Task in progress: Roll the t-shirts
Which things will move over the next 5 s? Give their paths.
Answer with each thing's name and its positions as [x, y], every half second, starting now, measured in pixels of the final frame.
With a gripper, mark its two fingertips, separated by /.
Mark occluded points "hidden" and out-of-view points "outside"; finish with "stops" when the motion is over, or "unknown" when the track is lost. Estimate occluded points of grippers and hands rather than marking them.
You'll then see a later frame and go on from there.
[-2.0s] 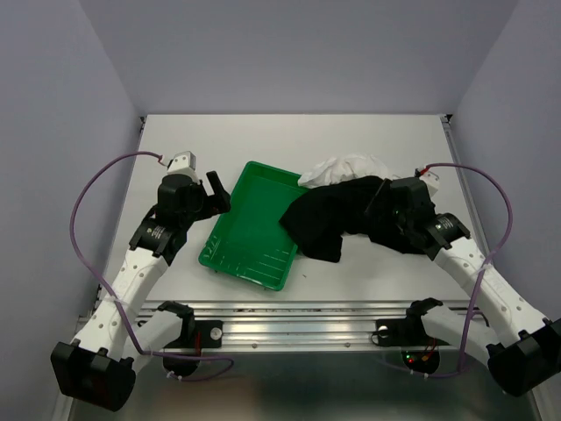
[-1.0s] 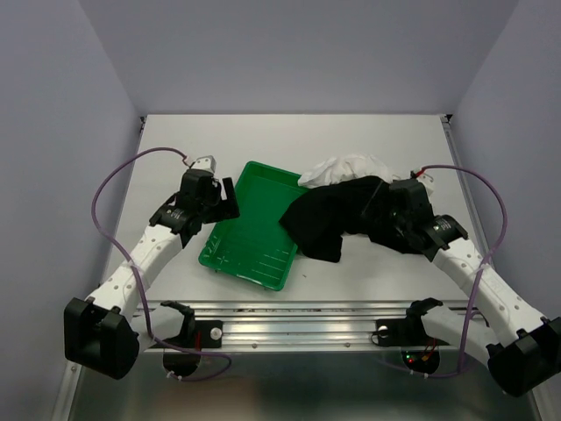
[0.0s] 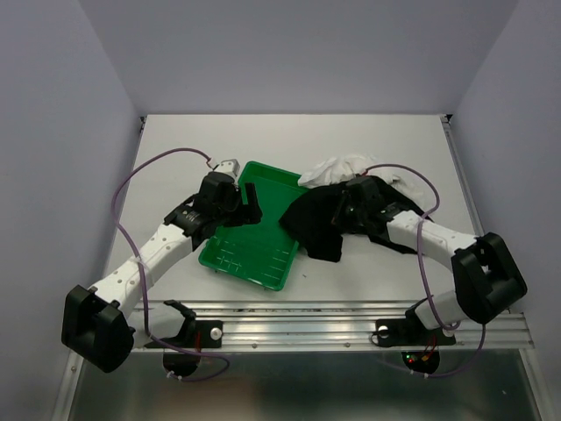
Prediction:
green plastic tray: [258, 225] [258, 225] [258, 225] [241, 216] [214, 199] [192, 188] stops
black t-shirt: [355, 217] [368, 220] [373, 222] [372, 222] [371, 222] [370, 222] [366, 221] [366, 221] [366, 221] [366, 220] [365, 213]
white t-shirt: [361, 178] [361, 178] [361, 178] [361, 178] [360, 179] [359, 179] [359, 179] [359, 179] [359, 179] [362, 176] [388, 160]
robot's left gripper: [236, 215]/[261, 213] [265, 223]/[285, 226] [308, 251]/[317, 254] [291, 244]/[301, 245] [262, 195]/[271, 195] [241, 182]/[251, 182] [264, 162]/[277, 162] [253, 168]/[270, 168] [271, 187]/[295, 189] [302, 224]/[326, 228] [310, 235]/[332, 238]
robot's right gripper: [328, 221]/[328, 221] [399, 192]/[399, 192] [412, 201]/[412, 201] [412, 201]/[412, 201] [409, 201]/[409, 201] [404, 203]/[404, 203] [355, 206]/[355, 206] [322, 203]/[347, 207] [349, 172]/[376, 178] [352, 166]/[353, 166] [405, 124]/[405, 124]

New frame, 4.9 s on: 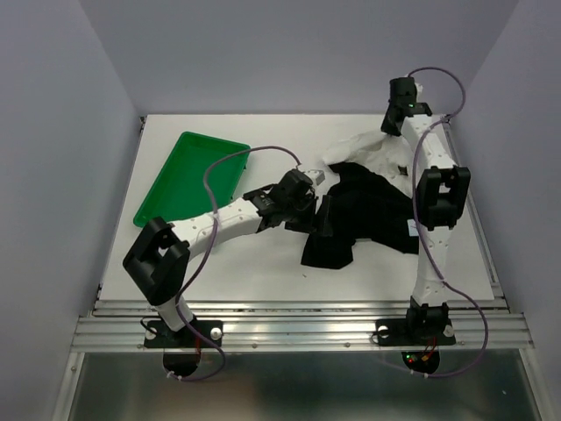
black t-shirt: [364, 215] [371, 208] [373, 207] [354, 208] [342, 210] [339, 210] [336, 211] [336, 211] [328, 202] [334, 202] [340, 201]
white t-shirt: [384, 160] [403, 158] [408, 160] [408, 159] [408, 151] [409, 145] stops
robot's left gripper: [310, 229]/[332, 233] [310, 239]/[332, 243] [329, 226]/[334, 227] [308, 229]/[308, 229] [296, 229]/[296, 229] [293, 231]/[293, 231] [292, 228]/[292, 228] [293, 226]/[293, 226] [291, 189]/[291, 189] [252, 112]/[252, 112] [257, 158]/[257, 158]
robot's right gripper: [391, 132]/[391, 132] [419, 116]/[432, 125] [405, 143]/[427, 158] [400, 169]/[417, 181] [399, 163]/[407, 168] [402, 139]/[420, 150] [393, 193]/[414, 210] [378, 250]/[393, 267] [404, 165]/[404, 165] [459, 105]/[459, 105] [441, 149]/[441, 149]

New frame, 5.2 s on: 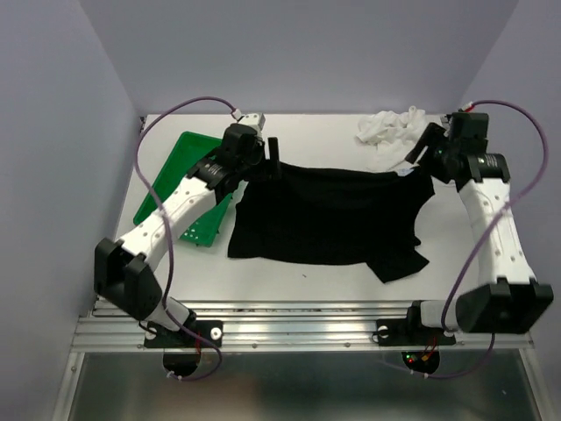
black t-shirt: [332, 218] [333, 220] [333, 220] [333, 220] [333, 220] [333, 220] [333, 220] [339, 218] [345, 216] [344, 195] [344, 156]
robot's left gripper: [256, 168]/[281, 168] [258, 173]/[277, 172] [233, 229]/[253, 223] [227, 260]/[246, 253] [208, 233]/[226, 224] [226, 224]/[246, 217] [225, 260]/[247, 249] [245, 240]/[245, 240] [244, 205]/[244, 205] [243, 205]/[243, 205] [246, 182]/[246, 182]
robot's right gripper: [410, 156]/[429, 168] [403, 186]/[423, 197] [390, 232]/[405, 244] [387, 231]/[403, 244] [387, 231]/[403, 244] [386, 229]/[403, 242] [386, 227]/[403, 241] [388, 228]/[407, 244] [393, 241]/[411, 259] [383, 262]/[395, 275] [396, 212]/[396, 212]

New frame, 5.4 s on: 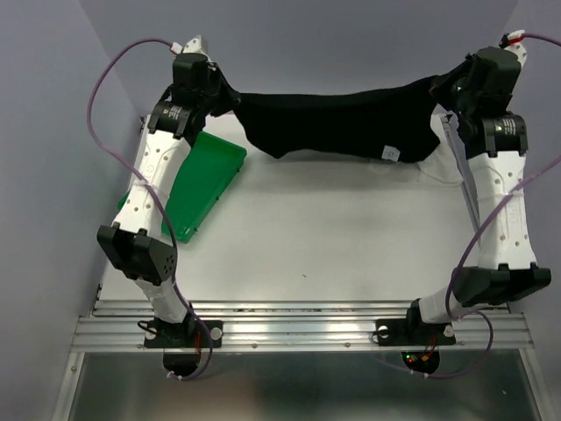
black t-shirt: [344, 122] [333, 176] [333, 190] [333, 191] [333, 191] [332, 188] [332, 190] [335, 182] [347, 138] [371, 165] [360, 225]
robot's left gripper: [240, 97]/[240, 97] [241, 192]/[241, 192] [240, 207]/[240, 207] [240, 206]/[240, 206] [240, 205]/[240, 205] [240, 205]/[240, 205] [240, 205]/[240, 205] [240, 201]/[240, 201] [232, 105]/[232, 105] [197, 78]/[197, 78] [189, 112]/[189, 112]
robot's right gripper: [438, 79]/[438, 79] [403, 216]/[410, 223] [392, 236]/[406, 252] [386, 268]/[398, 287] [388, 259]/[392, 265] [388, 233]/[402, 251] [389, 251]/[403, 273] [397, 243]/[397, 243] [489, 112]/[489, 112] outside outside

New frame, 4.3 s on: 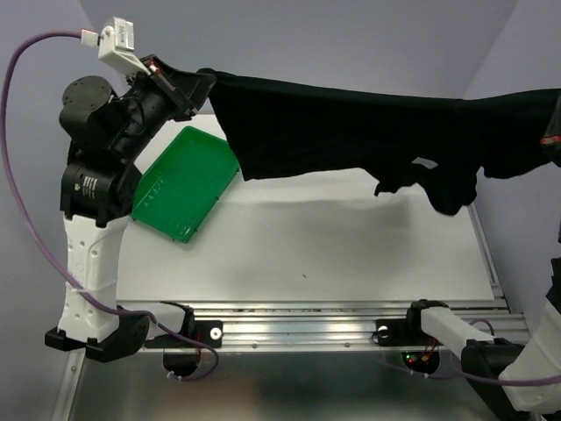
black t-shirt: [375, 133] [366, 213] [349, 230] [335, 233] [342, 225] [342, 226] [333, 229] [333, 229] [336, 227] [333, 235] [333, 242]
robot's left gripper: [212, 74]/[212, 74] [179, 101]/[179, 101] [235, 136]/[235, 136] [264, 145]/[264, 145] [277, 130]/[277, 130] [278, 132]/[278, 132] [269, 134]/[269, 134] [268, 133]/[268, 133] [270, 133]/[270, 133] [267, 149]/[267, 149] [261, 145]/[261, 145]
robot's right gripper: outside outside [476, 145]/[476, 145] [431, 177]/[431, 177] [447, 163]/[447, 163] [437, 178]/[437, 178] [427, 196]/[427, 196] [433, 193]/[433, 193] [440, 185]/[440, 185] [424, 222]/[424, 222] [419, 234]/[419, 234]

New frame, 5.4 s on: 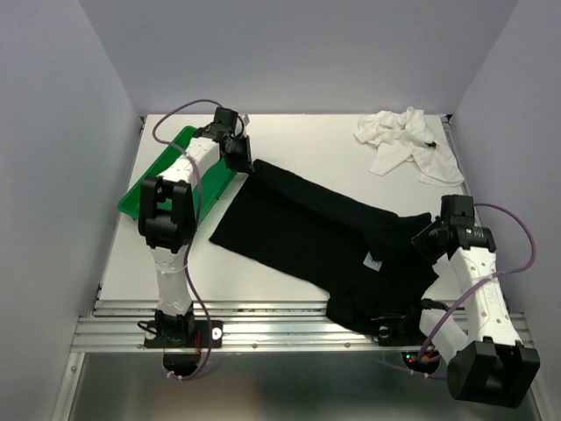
black t-shirt: [335, 248] [336, 248] [338, 246] [339, 245] [341, 233] [342, 226] stops
robot's left gripper: [250, 171]/[253, 171] [255, 164]/[272, 162] [278, 179]/[290, 179] [269, 180]/[281, 178] [259, 167]/[270, 164] [259, 168]/[271, 165] [264, 163]/[276, 160] [265, 168]/[277, 166] stops
robot's right gripper: [410, 249]/[411, 250] [414, 238]/[423, 247] [413, 230]/[415, 232] [418, 236]/[419, 237] [415, 207]/[417, 208] [421, 192]/[430, 202] [411, 240]/[423, 253] [418, 245]/[418, 245] [419, 227]/[419, 227] [414, 231]/[423, 240] [416, 237]/[416, 237]

